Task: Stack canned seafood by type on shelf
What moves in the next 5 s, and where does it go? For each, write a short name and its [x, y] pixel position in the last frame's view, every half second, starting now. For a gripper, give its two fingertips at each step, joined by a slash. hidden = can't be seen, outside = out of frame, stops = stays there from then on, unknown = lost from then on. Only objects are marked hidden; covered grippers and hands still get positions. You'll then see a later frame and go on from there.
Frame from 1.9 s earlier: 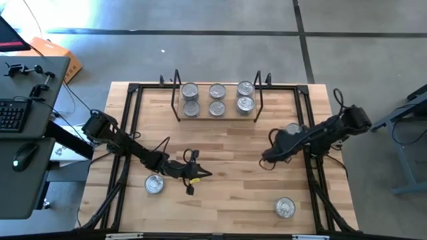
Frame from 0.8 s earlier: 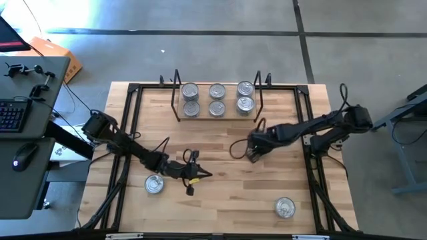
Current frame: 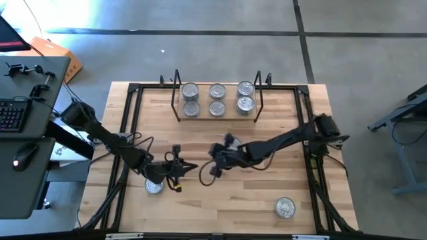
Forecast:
silver can with blue label: [232, 145] [232, 145] [232, 145] [231, 146] [228, 155] [225, 159] [225, 160] [226, 160] [227, 159] stops
robot's left gripper: [197, 166]/[197, 166] [209, 165]/[209, 166] [230, 155]/[228, 161] [230, 153]/[230, 154] [228, 159]/[228, 159] [227, 160]/[227, 160] [222, 165]/[220, 170] [221, 164]/[219, 168] [223, 166]/[222, 166] [227, 163]/[227, 163] [227, 164]/[227, 164]
robot's right gripper: [208, 153]/[208, 153] [243, 157]/[243, 157] [236, 169]/[236, 169] [235, 173]/[235, 173] [237, 179]/[238, 169] [227, 169]/[229, 160] [229, 176]/[231, 167] [229, 177]/[231, 168] [229, 180]/[230, 171] [231, 173]/[231, 162] [231, 166]/[231, 159]

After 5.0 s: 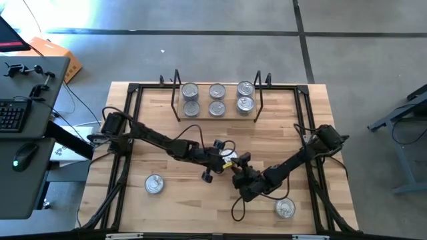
silver can with blue label: [229, 158] [226, 163] [219, 141] [213, 119] [214, 101] [216, 90] stops
robot's left gripper: [227, 164]/[227, 164] [227, 165]/[227, 165] [207, 149]/[207, 149] [193, 156]/[193, 156] [189, 161]/[189, 161] stops
robot's right gripper: [231, 166]/[231, 159] [227, 168]/[227, 162] [224, 169]/[226, 164] [218, 128]/[219, 123] [217, 94]/[216, 90] [220, 93]/[219, 87] [222, 94]/[221, 87] [221, 96]/[219, 87] [220, 98]/[219, 88] [224, 116]/[224, 106] [255, 183]/[258, 173]

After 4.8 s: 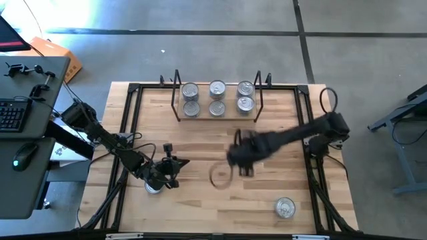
silver can with blue label: [285, 207] hidden hidden hidden [209, 157] [208, 157] [205, 156] [203, 156] [202, 156] [204, 155] [206, 156]
robot's left gripper: [189, 161]/[189, 161] [193, 163]/[193, 163] [196, 163]/[196, 163] [198, 167]/[198, 167] [200, 169]/[200, 169] [204, 161]/[204, 167] [207, 163]/[207, 163] [206, 164]/[206, 164] [200, 164]/[199, 168] [202, 163]/[202, 163] [207, 162]/[207, 162]
robot's right gripper: [240, 158]/[241, 147] [276, 206]/[279, 202] [283, 204]/[284, 204] [232, 164]/[232, 164] [211, 154]/[212, 153] [208, 163]/[208, 162] [225, 177]/[226, 173] [219, 173]/[219, 162] [213, 175]/[215, 163] [214, 175]/[213, 164] [214, 166]/[212, 157]

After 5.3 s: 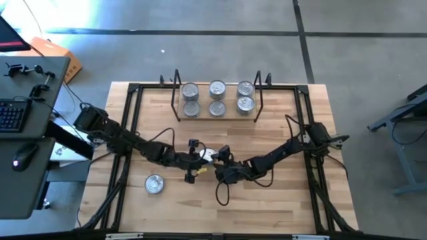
silver can with blue label: [208, 157] [211, 153] [214, 117] [217, 109] stops
silver pull-tab can: [154, 184] [154, 184] [154, 184] [154, 184] [154, 184] [154, 184] [154, 184] [165, 175] [180, 168] [189, 161] [191, 164]
robot's left gripper: [208, 162]/[208, 162] [199, 154]/[199, 154] [180, 143]/[180, 143] [183, 146]/[183, 146] [185, 146]/[185, 146] [185, 146]/[185, 146] [179, 171]/[179, 171] [156, 187]/[156, 187] [185, 175]/[185, 175] [180, 172]/[180, 172] [186, 155]/[186, 155]
robot's right gripper: [213, 164]/[212, 155] [212, 160]/[213, 155] [216, 123]/[217, 118] [221, 112]/[221, 107] [217, 115]/[218, 107] [209, 124]/[212, 115] [197, 168]/[199, 160] [198, 167]/[200, 158] [198, 163]/[201, 154] [200, 154]/[203, 147] [202, 175]/[202, 167]

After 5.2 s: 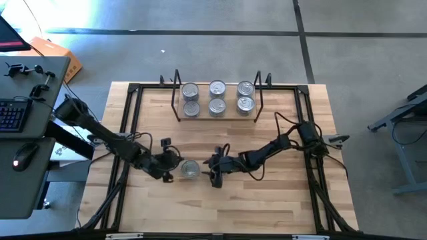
silver pull-tab can: [190, 169] [190, 169] [191, 171] [191, 169] [191, 166] [192, 164] [193, 162] [195, 163] [195, 161] [197, 157] [198, 154]
robot's left gripper: [184, 158]/[184, 158] [181, 177]/[180, 179] [187, 176]/[184, 182] [189, 177]/[189, 178] [196, 173]/[196, 174] [190, 169]/[189, 174] [191, 169]/[191, 169] [194, 166]/[194, 166] [197, 164]/[197, 164] [197, 162]/[197, 167] [186, 149]/[185, 160]
robot's right gripper: [202, 173]/[203, 164] [201, 168]/[203, 160] [201, 169]/[203, 161] [202, 170]/[203, 161] [206, 173]/[205, 163] [203, 175]/[203, 163] [206, 173]/[203, 164] [203, 168]/[200, 160] [200, 166]/[199, 158] stops

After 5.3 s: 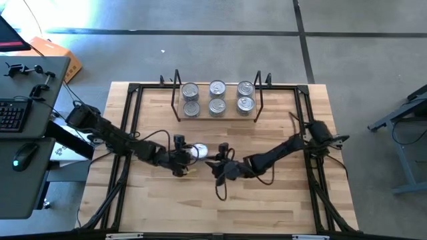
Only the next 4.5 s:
silver pull-tab can: [199, 152] [201, 152] [204, 152] [204, 155] [204, 158] [204, 160] [204, 161] hidden [220, 170] [206, 165]
robot's left gripper: [192, 148]/[191, 158] [202, 154]/[200, 163] [204, 161]/[204, 161] [204, 165]/[204, 165] [204, 167]/[204, 167] [202, 165]/[202, 165] [197, 155]/[197, 162] [198, 162]/[197, 171] [210, 169]/[209, 175] [204, 151]/[204, 156]
robot's right gripper: [205, 162]/[205, 158] [215, 167]/[215, 163] [215, 170]/[216, 166] [216, 172]/[216, 166] [211, 169]/[208, 160] [208, 159]/[209, 152] [206, 157]/[206, 156] [217, 156]/[217, 156] [231, 172]/[231, 172] [210, 173]/[210, 173]

